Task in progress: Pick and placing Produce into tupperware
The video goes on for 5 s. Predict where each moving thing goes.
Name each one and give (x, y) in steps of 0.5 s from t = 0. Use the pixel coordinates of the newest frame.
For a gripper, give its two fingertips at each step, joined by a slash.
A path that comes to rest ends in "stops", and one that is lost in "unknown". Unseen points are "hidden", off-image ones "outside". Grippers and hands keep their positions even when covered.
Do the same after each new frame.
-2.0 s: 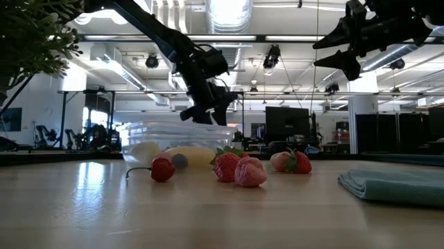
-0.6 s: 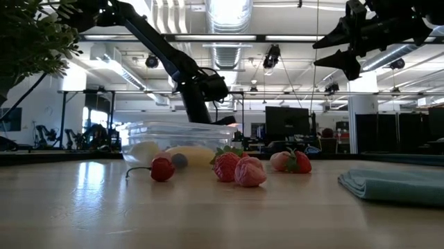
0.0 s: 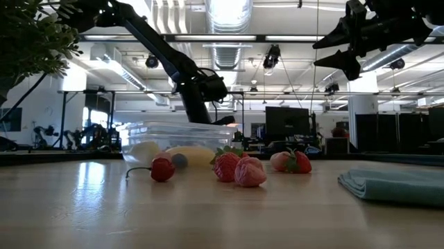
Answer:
small red berry: hidden (217, 96) (188, 90) (179, 143) (187, 146) stops
red cherry with stem: (162, 169) (162, 169) (162, 169) (162, 169) (162, 169) (162, 169) (162, 169) (162, 169) (162, 169) (162, 169) (126, 169)
robot's left gripper: (211, 151)/(216, 149) (217, 89)/(220, 86) (187, 78)/(186, 75) (181, 104)/(181, 100) (183, 95)/(177, 89) (179, 88)/(158, 76) (203, 74)/(183, 55) (197, 126)/(178, 109) (197, 120)/(178, 102) (182, 136)/(166, 130) (198, 114)/(184, 102)

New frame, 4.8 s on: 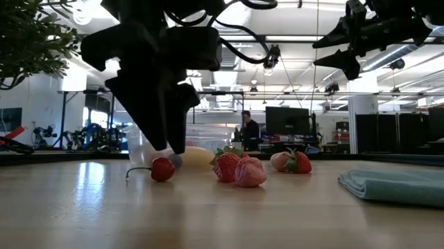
red cherry with stem: (162, 169) (74, 167) hidden hidden hidden hidden hidden hidden hidden hidden hidden
robot's left gripper: (188, 132)/(174, 124) (183, 141)/(164, 139) (142, 123)/(133, 124) (136, 33)/(153, 14) (33, 54)/(18, 41) outside outside outside outside outside outside

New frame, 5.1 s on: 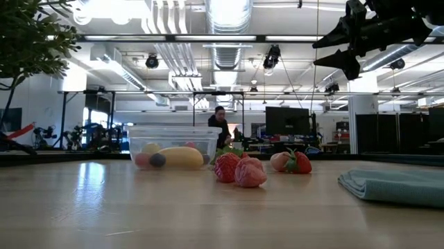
red cherry with stem: hidden hidden hidden hidden hidden hidden (163, 127) (179, 147) stops
robot's left gripper: outside outside outside outside outside (125, 93)/(126, 89) (175, 113)/(178, 110) (190, 77)/(179, 58) (234, 80)/(219, 76) (251, 93)/(230, 100) (230, 103)/(229, 96)

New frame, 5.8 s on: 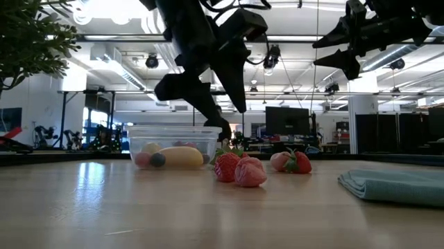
red strawberry with leaves: (239, 162) (239, 162) (239, 162) (239, 162) (243, 161) (242, 161) (250, 161) (262, 162) (271, 162) stops
red strawberry with leaves: (299, 163) (299, 163) (299, 163) (299, 163) (299, 163) (299, 163) (302, 163) (307, 163) (310, 163) stops
robot's left gripper: (224, 106)/(244, 92) (223, 108)/(248, 93) (228, 123)/(254, 108) (222, 138)/(249, 126) (242, 153)/(269, 139) (239, 153)/(261, 142) (259, 109)/(270, 102) (226, 72)/(235, 67) (266, 97)/(284, 88) (265, 118)/(280, 112) (271, 138)/(285, 135)

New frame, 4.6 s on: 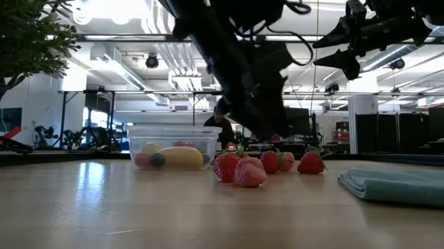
red strawberry with leaves: (271, 162) (271, 162) (269, 163) (270, 163) (271, 163) (271, 162) (275, 154) (262, 123) (215, 77) (184, 89) (172, 104)
robot's left gripper: (271, 122)/(286, 116) (270, 139)/(285, 136) (270, 139)/(279, 139) (270, 141)/(279, 141) (270, 146)/(278, 146) (272, 150)/(278, 151) (272, 149)/(277, 149) (260, 115)/(266, 113) (214, 69)/(222, 66) (175, 92)/(183, 91) (174, 100)/(181, 98)

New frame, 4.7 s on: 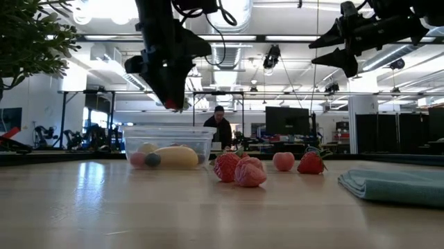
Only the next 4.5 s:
red strawberry with leaves: (173, 100) (171, 106) (165, 150) stops
robot's left gripper: (173, 99)/(181, 97) (170, 106)/(178, 105) (154, 119)/(170, 120) (158, 115)/(176, 113) (167, 80)/(183, 73) (168, 51)/(182, 35) (158, 47)/(170, 31) (135, 39)/(144, 24) (135, 36)/(141, 22) (136, 36)/(142, 22)
robot's right gripper: (308, 49)/(310, 63) (300, 63)/(305, 79) (298, 88)/(304, 102) (298, 101)/(299, 106) (339, 96)/(326, 102) (350, 115)/(335, 120) (331, 142)/(318, 144) (302, 163)/(295, 159) (315, 164)/(308, 160) (311, 173)/(306, 167)

